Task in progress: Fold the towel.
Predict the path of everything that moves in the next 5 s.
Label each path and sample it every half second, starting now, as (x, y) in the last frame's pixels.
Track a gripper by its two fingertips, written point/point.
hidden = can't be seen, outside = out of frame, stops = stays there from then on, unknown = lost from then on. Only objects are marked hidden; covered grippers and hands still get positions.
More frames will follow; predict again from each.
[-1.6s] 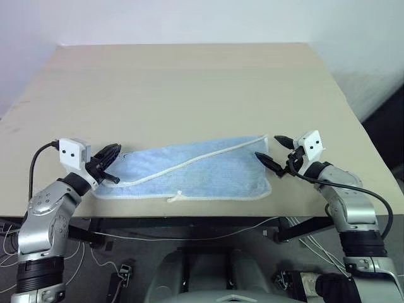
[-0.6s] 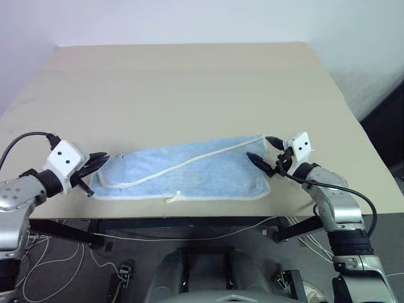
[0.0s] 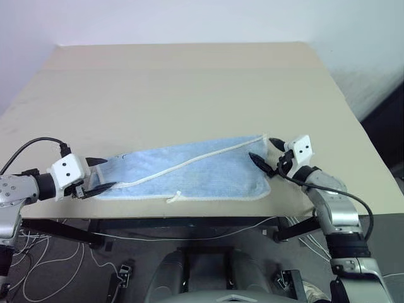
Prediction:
light blue towel: (186, 170) (186, 170) (186, 170) (186, 170) (185, 170) (185, 170) (184, 169) (184, 166) (183, 164) (186, 140) (184, 144)
left gripper: (108, 160)/(117, 182) (108, 162)/(115, 185) (108, 164)/(112, 188) (107, 164)/(109, 189) (105, 162)/(107, 175) (104, 159)/(105, 162) (102, 148)/(105, 151) (100, 137)/(103, 141) (98, 127)/(101, 130) (87, 128)/(90, 131) (81, 162)/(85, 165)
right gripper: (248, 152)/(268, 138) (248, 153)/(269, 139) (247, 153)/(269, 140) (247, 154)/(268, 141) (248, 150)/(269, 134) (249, 145)/(269, 126) (256, 137)/(269, 120) (261, 128)/(268, 118) (266, 119)/(266, 116) (280, 116)/(280, 111) (289, 140)/(288, 136)

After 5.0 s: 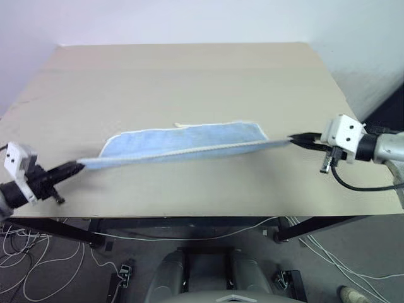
light blue towel: (184, 144) (186, 146) (187, 148) (186, 149) (184, 149) (184, 149) (184, 149) (182, 149) (179, 150) (207, 148) (220, 147)
left gripper: (81, 162)/(85, 165) (90, 153)/(93, 156) (98, 143)/(102, 146) (87, 142)/(100, 147) (71, 141)/(97, 149) (66, 146)/(92, 152) (78, 126)/(103, 137) (123, 145)/(140, 161) (131, 153)/(147, 170) (138, 154)/(154, 172) (143, 156)/(158, 172)
right gripper: (289, 140)/(288, 136) (279, 133)/(279, 129) (269, 126)/(269, 122) (269, 124)/(276, 112) (268, 123)/(283, 98) (272, 142)/(288, 125) (262, 158)/(259, 152) (260, 154)/(255, 146) (258, 150)/(256, 146) (290, 141)/(289, 137) (288, 131)/(287, 128)

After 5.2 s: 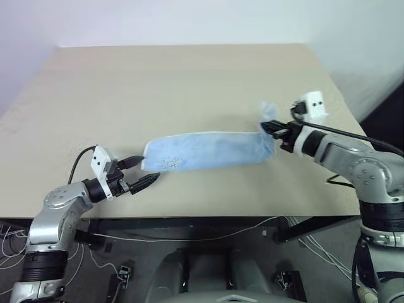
light blue towel: (213, 147) (203, 149) (203, 149) (203, 150) (207, 150) (212, 150) (213, 150) (195, 149) (191, 146) (205, 143) (207, 146)
left gripper: (145, 157)/(160, 173) (146, 161)/(162, 177) (143, 158)/(160, 169) (140, 171)/(157, 169) (149, 167)/(157, 163) (158, 157)/(163, 153) (164, 158)/(167, 155) (141, 150)/(143, 148) (154, 138)/(157, 138) (213, 139)/(217, 141) (219, 140)/(228, 147)
right gripper: (262, 126)/(260, 123) (227, 155)/(230, 152) (229, 140)/(244, 124) (227, 142)/(233, 135) (227, 133)/(230, 128) (228, 128)/(230, 123) (228, 130)/(231, 125) (232, 130)/(235, 126) (238, 130)/(240, 125) (244, 129)/(247, 125) (250, 130)/(253, 126)

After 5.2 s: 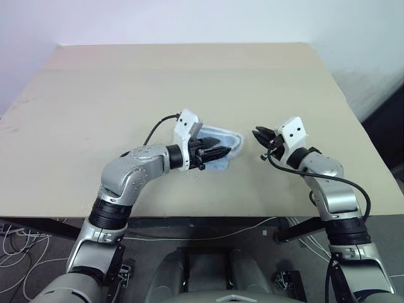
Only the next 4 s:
light blue towel: (208, 148) (207, 149) (206, 151) (206, 150) (204, 149) (212, 148) (256, 145) (299, 141) (311, 141)
left gripper: (221, 140)/(232, 149) (182, 128)/(186, 130) (187, 147)/(189, 149) (140, 128)/(143, 130) (146, 137)/(149, 139) (154, 142)/(156, 144) (165, 143)/(168, 145) (177, 144)/(179, 146) (179, 145)/(181, 147)
right gripper: (252, 131)/(255, 127) (239, 121)/(241, 119) (211, 150)/(212, 148) (241, 143)/(239, 140) (219, 148)/(217, 143) (215, 149)/(213, 145) (260, 150)/(258, 146) (305, 151)/(304, 146) (318, 149)/(317, 138)

